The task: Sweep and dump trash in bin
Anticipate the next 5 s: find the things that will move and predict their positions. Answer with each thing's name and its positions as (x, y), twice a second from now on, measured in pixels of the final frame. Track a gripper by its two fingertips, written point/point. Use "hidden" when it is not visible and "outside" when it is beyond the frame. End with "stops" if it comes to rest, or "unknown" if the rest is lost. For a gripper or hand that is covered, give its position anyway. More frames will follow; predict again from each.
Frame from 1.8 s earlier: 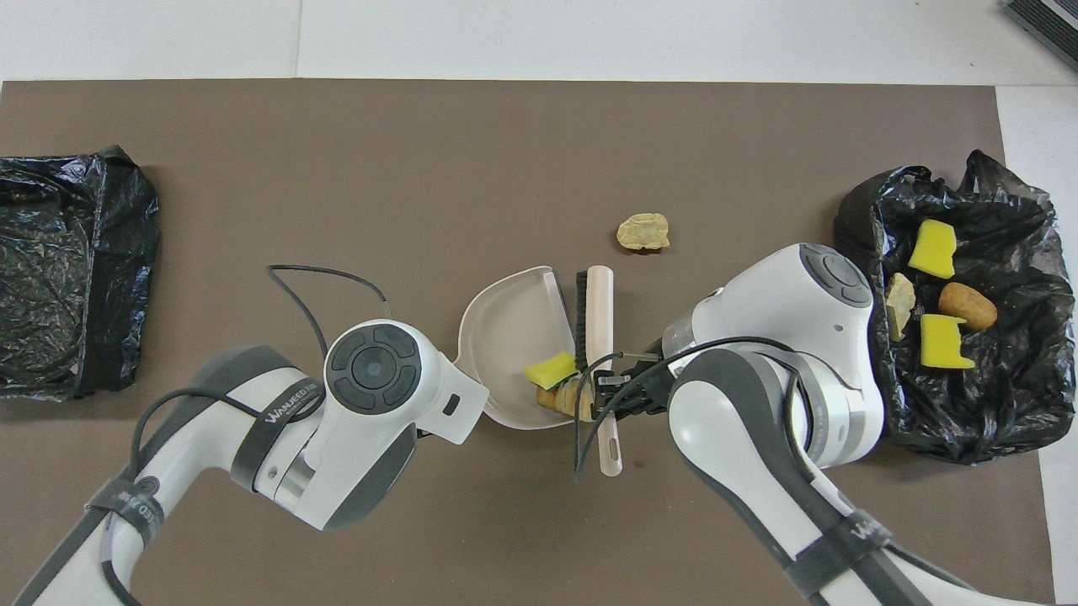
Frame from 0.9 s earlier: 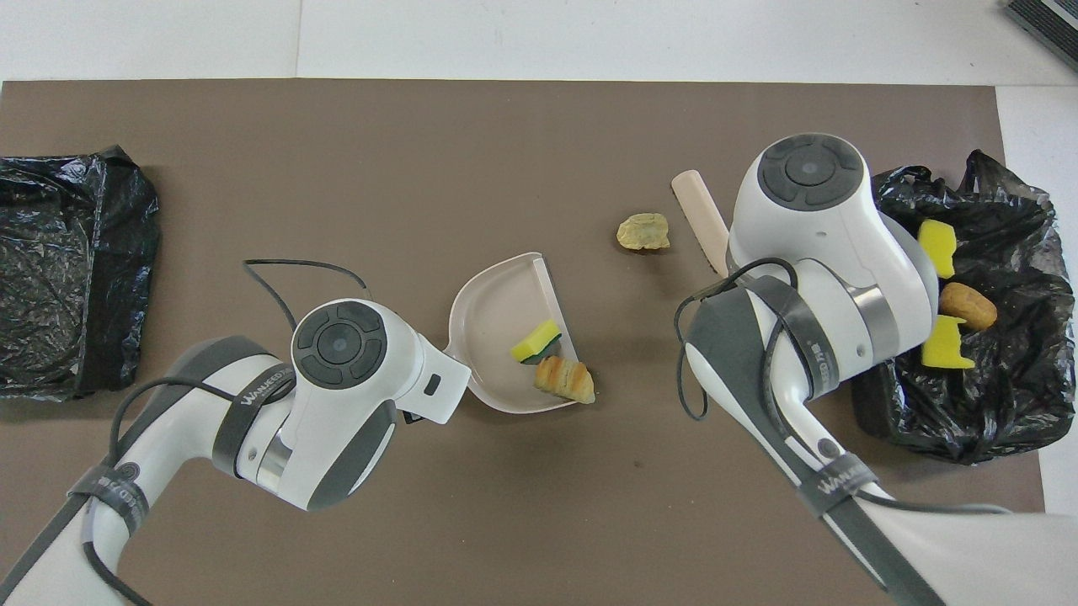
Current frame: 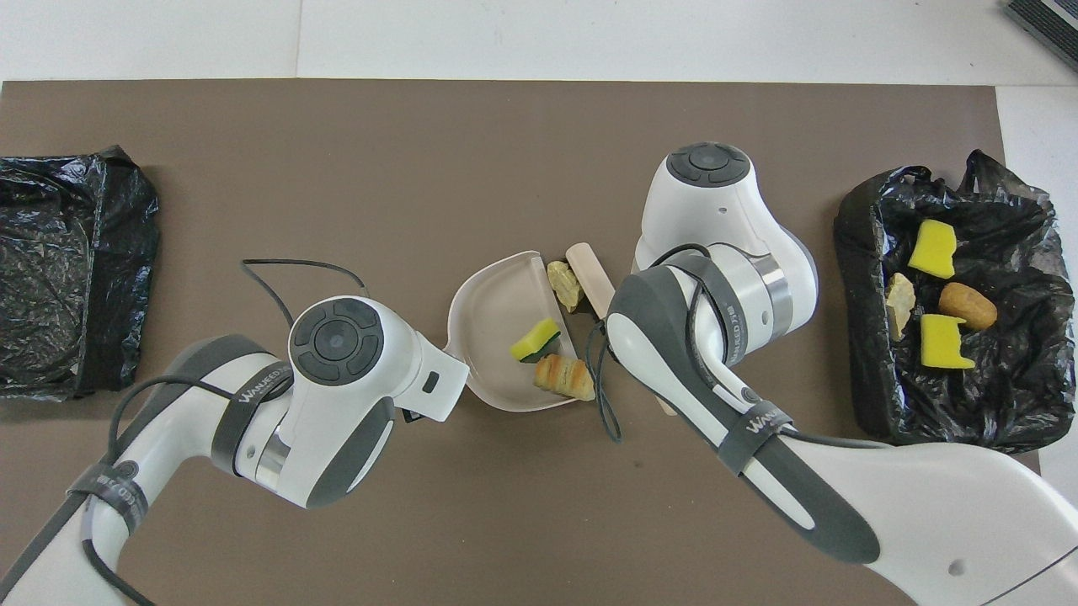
beige dustpan: (495, 338) (491, 336) (481, 330) (411, 298) (311, 277) (168, 289) (33, 310) (2, 291) (3, 271) hidden hidden
beige hand brush: (622, 327) (593, 348) (626, 336) (588, 405) (555, 445) (540, 442) stops
yellow-green sponge piece: (536, 340) (521, 353) (511, 350) (442, 320) (339, 300) (196, 311) (53, 331) hidden hidden hidden hidden
larger striped bread piece: (564, 377) (546, 382) (535, 377) (465, 349) (363, 333) (220, 350) (71, 373) (17, 353) (16, 315) (40, 273) (43, 274)
smaller striped bread piece: (564, 284) (493, 312) (487, 307) (420, 275) (323, 253) (191, 261) (57, 279) hidden hidden (16, 239) (15, 239)
robot's left gripper: (417, 379)/(411, 360) (417, 378)/(410, 359) (404, 368)/(399, 349) (325, 331)/(321, 310) (204, 307)/(201, 285) (61, 317)/(61, 294) outside outside outside outside outside
robot's right gripper: (652, 361)/(638, 368) (602, 388)/(586, 393) (648, 379)/(629, 380) (580, 489)/(560, 490) (563, 491)/(545, 492) (550, 485)/(533, 485) (543, 487)/(525, 488) (559, 485)/(509, 487) (571, 464)/(504, 465) (674, 438)/(598, 436) (770, 403)/(692, 401)

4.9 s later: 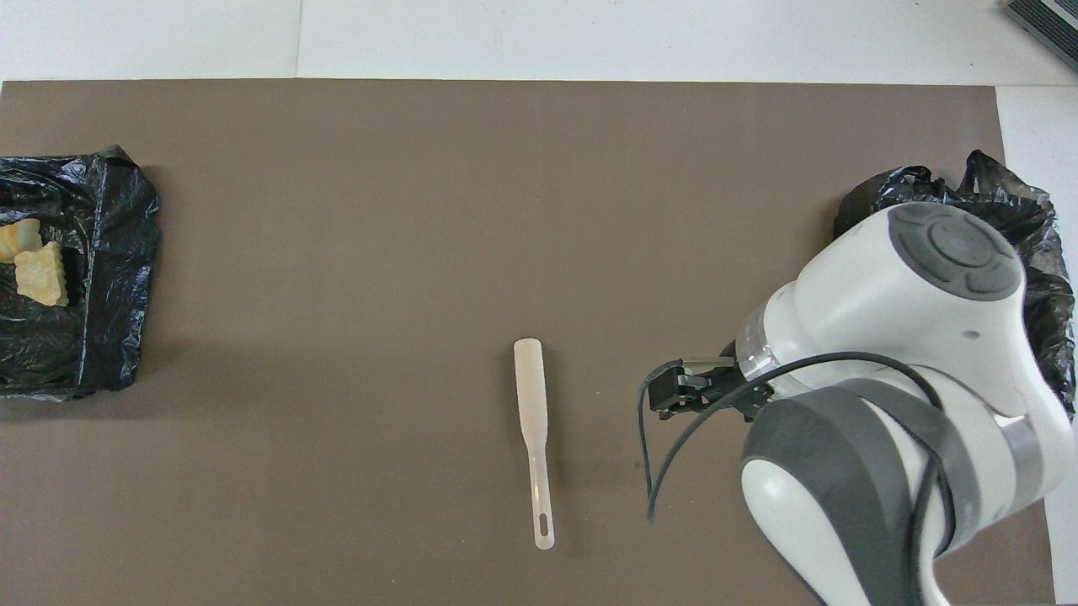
beige dustpan: hidden (5, 234) (130, 215) (291, 173) (401, 168) (482, 188) (507, 211) (512, 219) stops
robot's left gripper: outside outside outside (214, 250)/(196, 234) (394, 248)/(373, 247) (499, 267)/(478, 268) (526, 288)/(503, 290) (505, 258)/(441, 270) (385, 208)/(319, 226) (243, 206)/(169, 215) (148, 240)/(64, 236)
robot's right gripper: (749, 410)/(672, 408) (842, 369)/(761, 368) (997, 341)/(912, 335) outside/(982, 309) (1076, 310)/(980, 310) (1062, 314)/(969, 313) (1064, 314)/(970, 313) (1065, 314)/(971, 312) (1064, 314)/(970, 312) (1052, 318)/(959, 317) (1043, 321)/(950, 317)

